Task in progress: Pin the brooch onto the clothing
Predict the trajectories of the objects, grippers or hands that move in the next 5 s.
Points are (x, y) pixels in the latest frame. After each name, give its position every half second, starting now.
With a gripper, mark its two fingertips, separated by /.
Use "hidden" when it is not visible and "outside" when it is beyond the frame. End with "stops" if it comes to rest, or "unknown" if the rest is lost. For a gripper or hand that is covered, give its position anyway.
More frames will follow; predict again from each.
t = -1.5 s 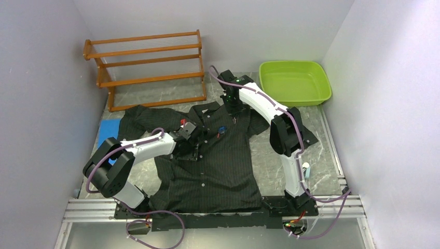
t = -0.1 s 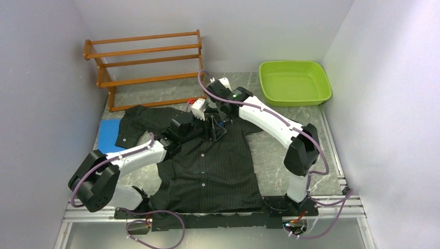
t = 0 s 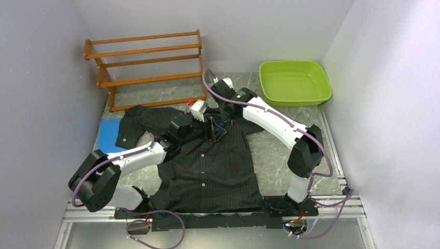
round silver-pink brooch: (232, 122) (231, 122) (230, 121) (228, 121) (228, 121) (228, 120) hidden (218, 119) stops
robot's left gripper: (217, 127)/(226, 131) (223, 127)/(230, 134) (224, 124)/(230, 133) (225, 119)/(230, 128) (228, 117)/(230, 121) (228, 119)/(228, 119) (222, 116)/(222, 116) (218, 121)/(218, 121) (216, 123)/(216, 123) (219, 124)/(219, 124) (220, 124)/(220, 124)
robot's right gripper: (231, 117)/(231, 117) (235, 117)/(235, 117) (232, 117)/(233, 117) (229, 118)/(230, 118) (229, 118)/(229, 118) (224, 114)/(231, 119) (228, 110)/(243, 114) (232, 118)/(246, 119) (229, 118)/(238, 114) (225, 117)/(229, 113) (221, 121)/(222, 119)

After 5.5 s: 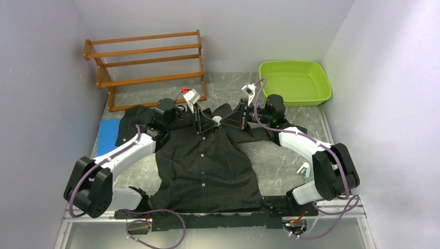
robot's left gripper: (216, 122)/(217, 123) (207, 122)/(210, 125) (210, 119)/(213, 123) stops

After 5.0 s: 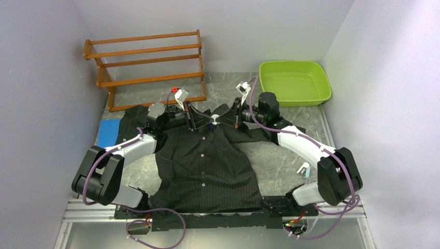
round silver-pink brooch: (214, 118) (216, 120) (217, 121) (217, 122) (222, 125) hidden hidden hidden (223, 128) stops
robot's left gripper: (214, 119)/(214, 119) (214, 120)/(214, 120) (213, 119)/(213, 119) (213, 120)/(213, 120) (222, 127)/(222, 127) (216, 126)/(223, 139) (208, 115)/(223, 130) (208, 122)/(216, 121) (217, 129)/(222, 127) (222, 125)/(224, 124) (227, 131)/(230, 131)
robot's right gripper: (217, 119)/(217, 118) (217, 119)/(217, 119) (217, 119)/(219, 116) (217, 119)/(222, 111) (226, 114)/(238, 111) (235, 120)/(247, 120) (236, 123)/(248, 123) (232, 129)/(239, 126) (227, 132)/(229, 131) stops

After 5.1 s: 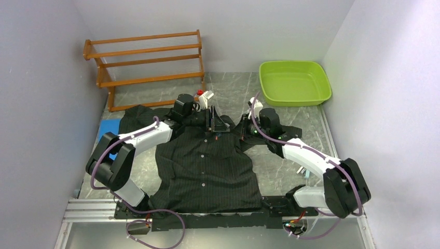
robot's left gripper: (226, 130)/(230, 130) (217, 125)/(224, 124) (223, 123)/(228, 121) (230, 126)/(234, 125) (232, 129)/(236, 129) (227, 131)/(237, 133) (186, 107)/(201, 108) (154, 134)/(168, 124) (147, 137)/(156, 125) (153, 127)/(153, 127) (138, 126)/(138, 126)
robot's right gripper: (231, 131)/(232, 131) (229, 132)/(230, 132) (228, 133)/(229, 133) (228, 134)/(229, 133) (235, 131)/(237, 130) (254, 132)/(259, 133) (256, 137)/(268, 144) (257, 132)/(267, 141) (259, 126)/(266, 133) (268, 133)/(269, 133) (295, 136)/(295, 136)

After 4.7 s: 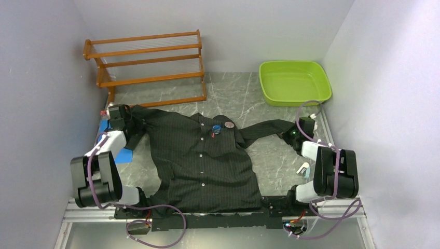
round silver-pink brooch: (229, 125) (226, 122) (225, 122) (226, 122) (226, 122) (227, 123) (229, 124) (232, 125) (233, 125) (233, 125) (237, 116)
robot's left gripper: (144, 123)/(144, 123) (139, 128)/(139, 128) (142, 130)/(142, 130) (143, 130)/(143, 130) (144, 129)/(144, 129) (145, 130)/(145, 130) (142, 124)/(142, 124) (147, 117)/(147, 117) (148, 118)/(148, 118) (149, 120)/(149, 120) (144, 107)/(144, 107)
robot's right gripper: (280, 133)/(281, 133) (286, 129)/(292, 137) (268, 127)/(277, 134) (285, 123)/(292, 130) (285, 119)/(296, 129) (256, 128)/(268, 135) (281, 115)/(289, 126) (254, 115)/(267, 121) (230, 114)/(243, 113) (231, 117)/(233, 116) (244, 102)/(244, 102)

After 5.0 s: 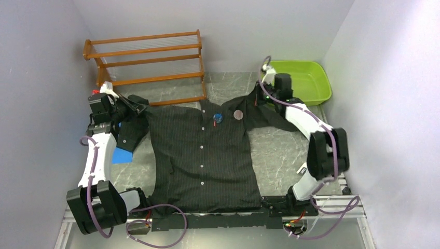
round silver-pink brooch: (238, 115) (227, 124) (226, 125) (226, 125) (226, 125) (224, 121) (221, 123) (219, 127) (220, 126) (222, 121) (222, 117)
robot's left gripper: (144, 106)/(144, 106) (137, 126)/(143, 118) (132, 130)/(144, 118) (153, 115)/(168, 109) (168, 126)/(180, 121) (163, 118)/(176, 114) (159, 120)/(174, 116) (162, 117)/(177, 112) (173, 117)/(174, 117) (166, 95)/(166, 95) (155, 97)/(171, 92)
robot's right gripper: (246, 98)/(246, 98) (249, 116)/(249, 116) (247, 119)/(261, 119) (216, 104)/(227, 103) (201, 108)/(205, 108) (201, 93)/(201, 93) (208, 97)/(216, 94) (216, 106)/(227, 106) (217, 108)/(217, 108) (223, 95)/(223, 95) (219, 84)/(228, 84)

